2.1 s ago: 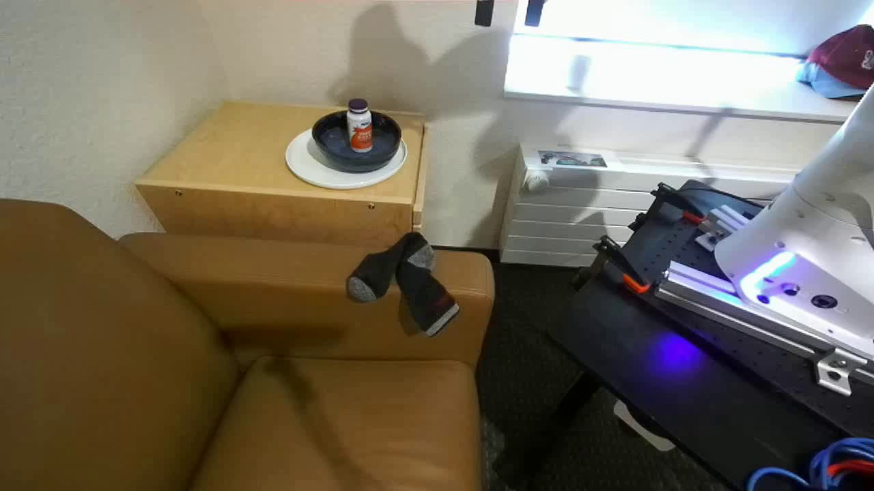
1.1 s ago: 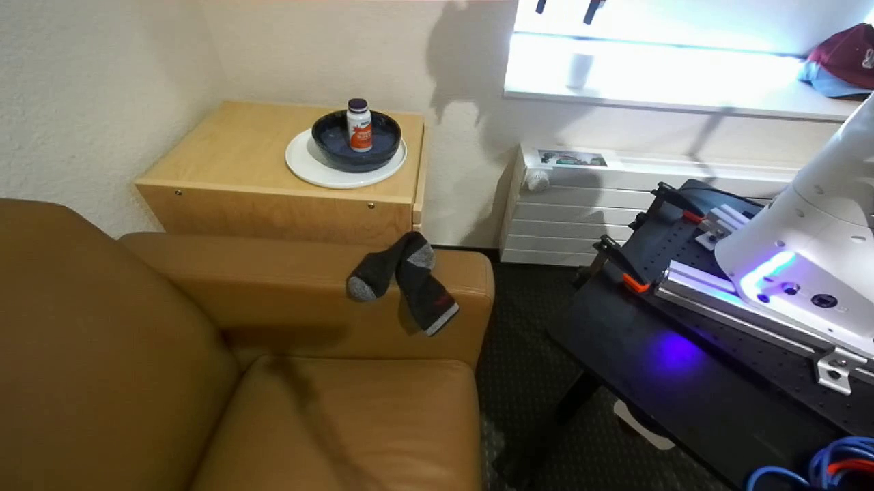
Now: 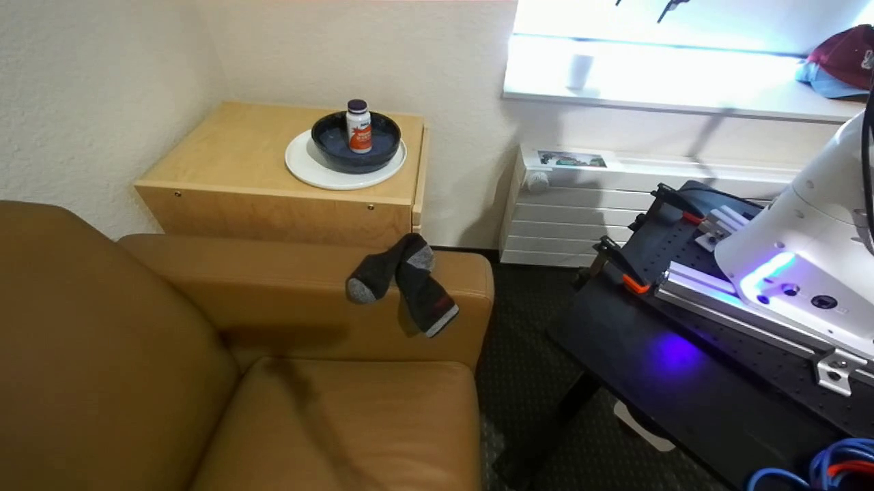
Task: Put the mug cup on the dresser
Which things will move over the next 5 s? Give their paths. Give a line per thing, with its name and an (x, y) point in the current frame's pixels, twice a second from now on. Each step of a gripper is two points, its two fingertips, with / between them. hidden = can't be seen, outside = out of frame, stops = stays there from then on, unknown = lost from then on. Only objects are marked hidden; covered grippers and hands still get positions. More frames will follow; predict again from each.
gripper: (657, 22)/(619, 7) (643, 31)/(610, 15) (617, 52)/(597, 34) (613, 57)/(595, 39) (584, 65)/(571, 45) (579, 65)/(568, 46) (588, 73)/(577, 56) (590, 75)/(579, 59) (585, 69)/(580, 61) stops

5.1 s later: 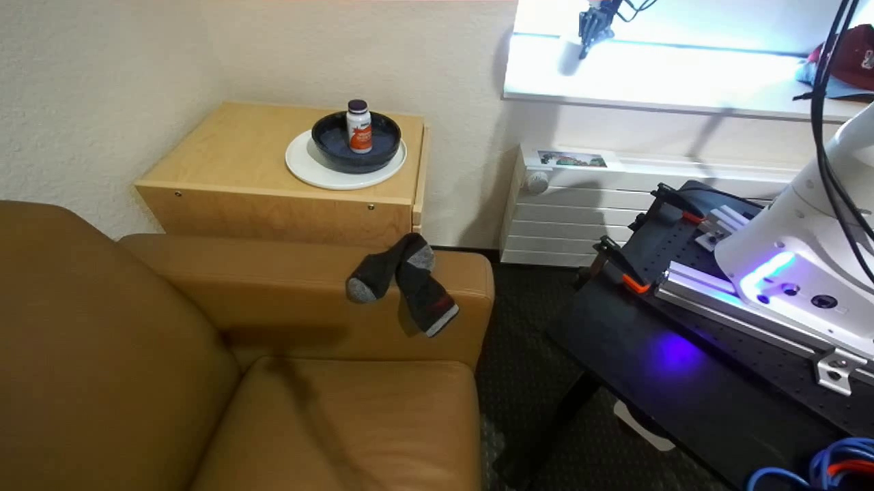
white mug: (571, 56) (567, 46) (579, 32) (540, 58) (472, 49) (448, 69) (427, 84) (419, 93) (408, 98) (395, 102) (393, 105)
gripper: (582, 58)/(581, 57) (584, 48)/(582, 47) (604, 34)/(602, 33) (561, 60)/(559, 60) (492, 43)/(490, 43) (473, 68)/(471, 67) (441, 88)/(439, 87) (441, 98)/(439, 97) (427, 99)/(426, 98) (411, 106)/(410, 105) (411, 108)/(409, 107)

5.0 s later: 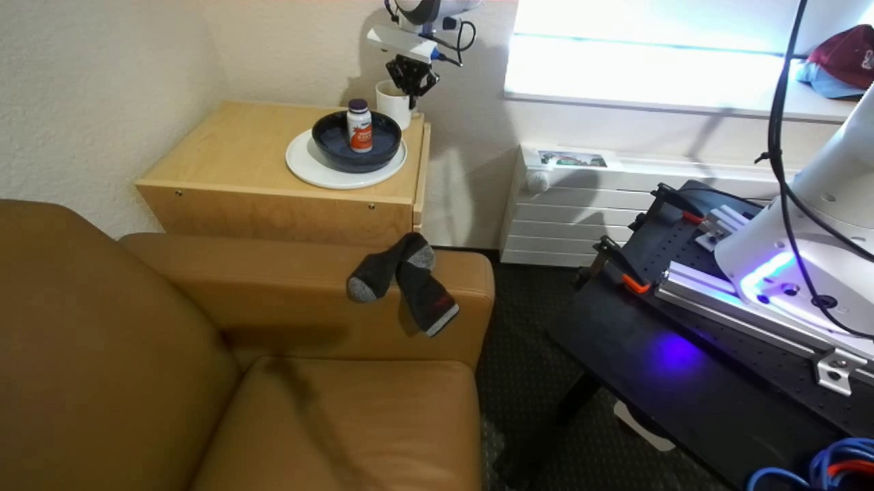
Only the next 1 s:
gripper: (411, 108)/(409, 107) (419, 108)/(402, 103) (423, 66)/(389, 50)

